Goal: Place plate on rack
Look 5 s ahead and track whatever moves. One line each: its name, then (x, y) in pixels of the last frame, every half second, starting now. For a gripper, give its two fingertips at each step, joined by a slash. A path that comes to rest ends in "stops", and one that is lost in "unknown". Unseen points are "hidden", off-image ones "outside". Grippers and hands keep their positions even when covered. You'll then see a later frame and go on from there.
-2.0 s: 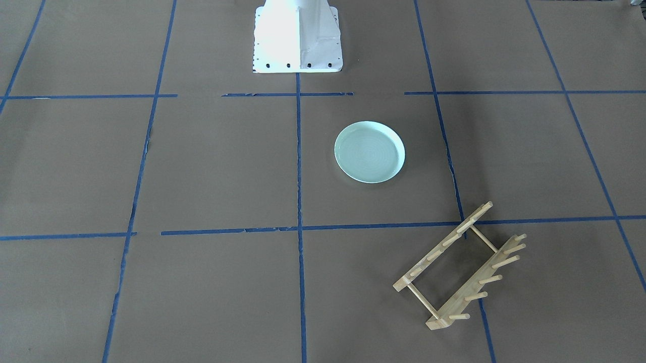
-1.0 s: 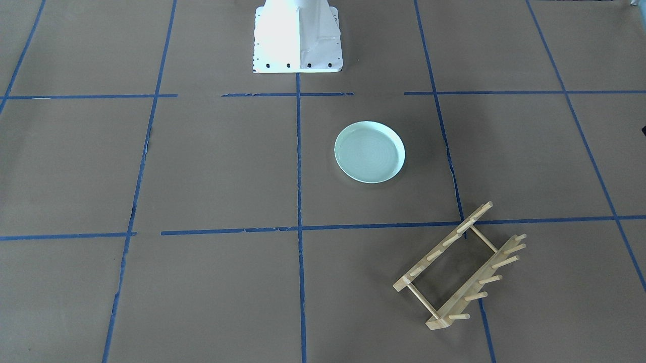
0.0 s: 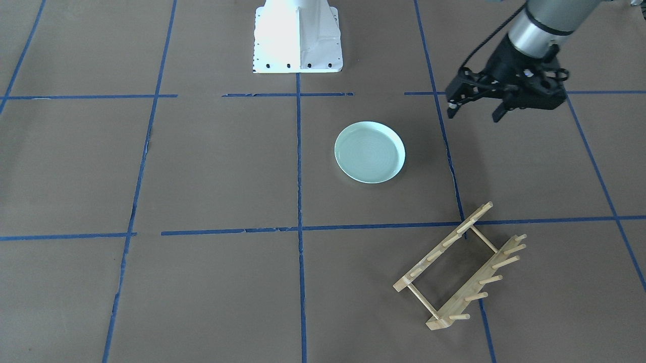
pale green plate: (369, 152) (369, 152) (369, 152) (369, 152) (370, 151) (370, 148) (371, 143) (398, 138) (457, 137) (490, 152) (495, 175)
robot's left gripper: (493, 120)/(452, 116) (415, 115)/(375, 116) (371, 137)/(336, 141) (358, 141)/(326, 146) (354, 147)/(324, 151) (343, 151)/(333, 152) (339, 146)/(336, 147) (359, 135)/(358, 135) (417, 136)/(416, 136) (454, 123)/(452, 123) (457, 129)/(456, 128)

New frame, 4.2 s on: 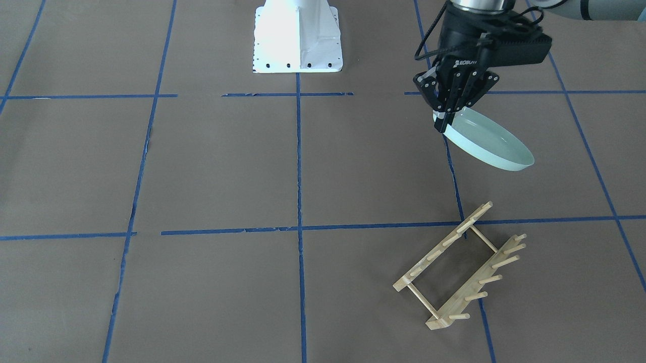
pale green plate: (488, 138) (492, 162) (497, 185) (502, 209) (495, 233) (488, 258) (481, 275) (471, 275) (463, 276) (459, 279) (454, 283)
robot's left gripper: (442, 132)/(441, 132) (455, 123)/(454, 122) (459, 137)/(458, 136) (497, 182)/(496, 181) (515, 232)/(515, 231) (503, 257)/(502, 257) (479, 256)/(478, 255) (471, 258)/(471, 258) (459, 260)/(458, 260) (462, 264)/(459, 262) (475, 263)/(464, 255)

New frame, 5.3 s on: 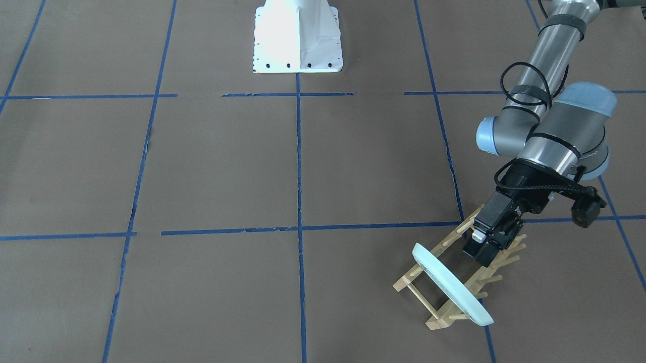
robot's left gripper: (499, 262)/(483, 251) (586, 238)/(554, 224) outside/(609, 208) outside/(645, 194) outside outside outside stops

